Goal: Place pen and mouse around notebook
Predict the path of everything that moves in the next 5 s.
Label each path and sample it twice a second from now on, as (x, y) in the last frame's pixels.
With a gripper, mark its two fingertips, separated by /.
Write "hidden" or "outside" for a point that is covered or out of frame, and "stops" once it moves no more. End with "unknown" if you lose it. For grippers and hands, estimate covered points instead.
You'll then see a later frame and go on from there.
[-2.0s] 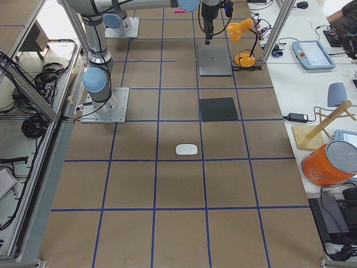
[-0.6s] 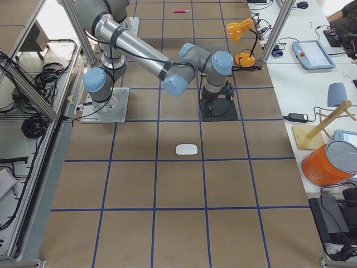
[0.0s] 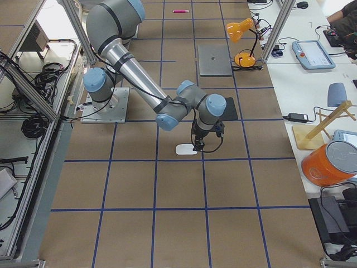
white computer mouse: (186, 149) (186, 149) (188, 148) (192, 145) (196, 143) (212, 117) (223, 98) (221, 103) stops
pink pen: (181, 11) (181, 11) (181, 11) (181, 11) (181, 11) (181, 12) (180, 15) (179, 17) (179, 20) (182, 22) hidden
robot's left gripper: outside outside/(185, 4) (183, 6)/(183, 11) (182, 10)/(182, 13) (182, 11)/(182, 12) (182, 11)/(182, 12) (181, 14)/(181, 16) (180, 17)/(180, 18) (179, 19)/(180, 20) (181, 22)/(181, 23) (181, 28)/(182, 29)
robot's right gripper: (193, 134)/(195, 149) (190, 140)/(191, 155) (184, 143)/(184, 157) (185, 146)/(185, 157) (190, 143)/(189, 152) (212, 114)/(213, 123) (220, 95)/(222, 103) (219, 99)/(220, 107) (219, 95)/(221, 107) (221, 81)/(223, 93) (215, 56)/(216, 68)

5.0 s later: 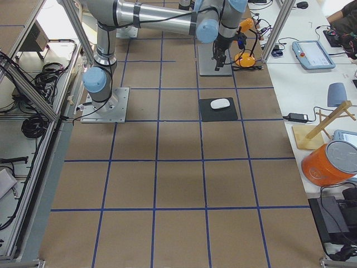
pink pen: hidden (181, 45) (180, 50) (178, 55) (176, 61) stops
robot's left gripper: (181, 28)/(182, 29) (183, 40)/(185, 41) (178, 53)/(180, 54) (176, 59)/(179, 60) (172, 49)/(183, 54) (175, 19)/(180, 27) outside/(182, 1) outside stops
robot's right gripper: (215, 56)/(216, 68) (204, 38)/(205, 48) (205, 40)/(206, 51) (205, 40)/(206, 51) (205, 40)/(206, 51) (205, 38)/(205, 50) (201, 39)/(201, 50) stops

